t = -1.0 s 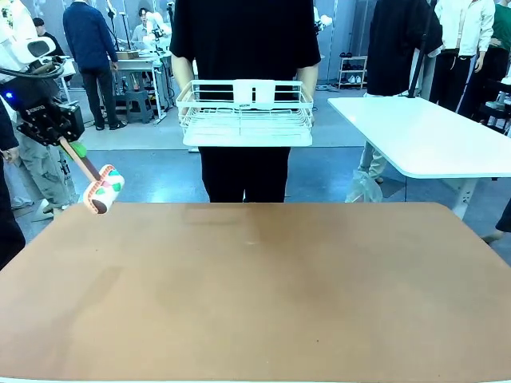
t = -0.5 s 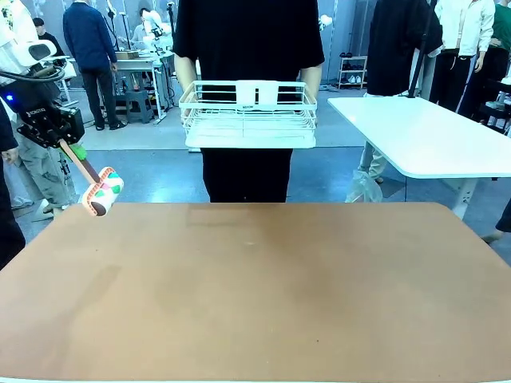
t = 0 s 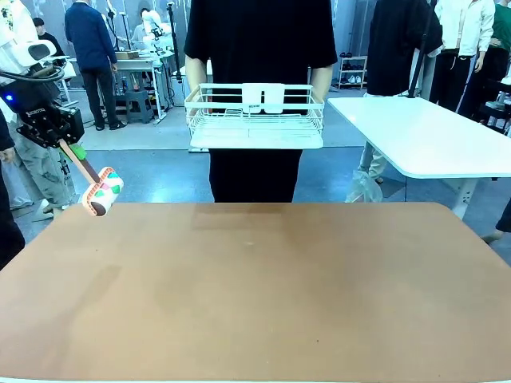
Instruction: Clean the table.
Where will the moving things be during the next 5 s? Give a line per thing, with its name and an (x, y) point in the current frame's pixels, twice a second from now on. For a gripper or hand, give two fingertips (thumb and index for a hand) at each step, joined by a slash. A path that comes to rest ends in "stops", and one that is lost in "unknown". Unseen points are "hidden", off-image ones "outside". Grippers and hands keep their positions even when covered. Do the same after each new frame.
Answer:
white wire dish rack: (255, 117) (255, 128) (247, 159) (244, 195) (245, 217) (245, 222) stops
hand on the left: (192, 113)/(198, 129) (193, 120)/(197, 139) (180, 148)/(183, 168) (169, 176)/(170, 197) (168, 188)/(164, 210) (164, 187)/(157, 203) (193, 178)/(192, 190) (212, 177)/(210, 189) (212, 179)/(208, 190) (208, 181)/(203, 192) (201, 184)/(199, 196)
hand on the right: (319, 113)/(315, 130) (325, 124)/(322, 140) (320, 148)/(318, 166) (324, 170)/(323, 191) (328, 186)/(333, 205) (327, 184)/(333, 201) (316, 174)/(318, 187) (320, 177)/(324, 189) (310, 180)/(314, 191) (296, 182)/(299, 193) (289, 181)/(291, 192)
robot's left gripper: (83, 158)/(75, 159) (83, 158)/(75, 159) (83, 158)/(75, 159) (83, 158)/(75, 159) (83, 158)/(75, 159) (83, 158)/(75, 159) (83, 158)/(75, 159) (83, 158)/(75, 159) (83, 158)/(75, 159) (83, 159)/(74, 162) (85, 167)/(78, 173)

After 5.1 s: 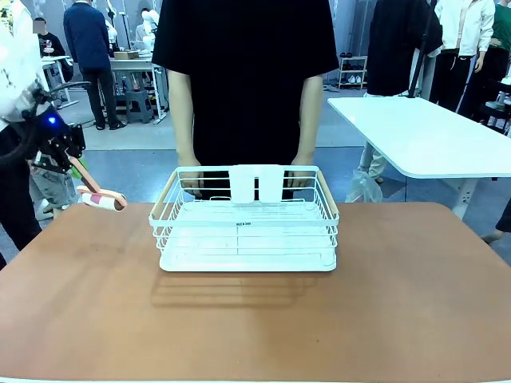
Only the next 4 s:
pink lint roller: (97, 192) (100, 204) (103, 212) (106, 220) (105, 225) (104, 230) (102, 235) stops
hand on the left: (200, 185)/(198, 197) (199, 186)/(196, 199) (198, 187)/(195, 199) (197, 187)/(193, 200) (193, 187)/(190, 200) (190, 186)/(187, 199) (186, 185)/(183, 199) (181, 184)/(178, 198) (177, 184)/(173, 198)
hand on the right: (288, 180)/(290, 191) (286, 181)/(287, 193) (286, 183)/(286, 195) (286, 185)/(286, 197) (285, 185)/(285, 197) (283, 184)/(284, 196) (281, 183)/(283, 196) (278, 182)/(280, 195) (274, 180)/(277, 194)
robot's left gripper: (83, 170)/(78, 176) (86, 187)/(83, 193) (93, 199)/(90, 205) (95, 198)/(88, 212) (94, 196)/(80, 220) (76, 188)/(51, 216) (73, 181)/(48, 209) stops

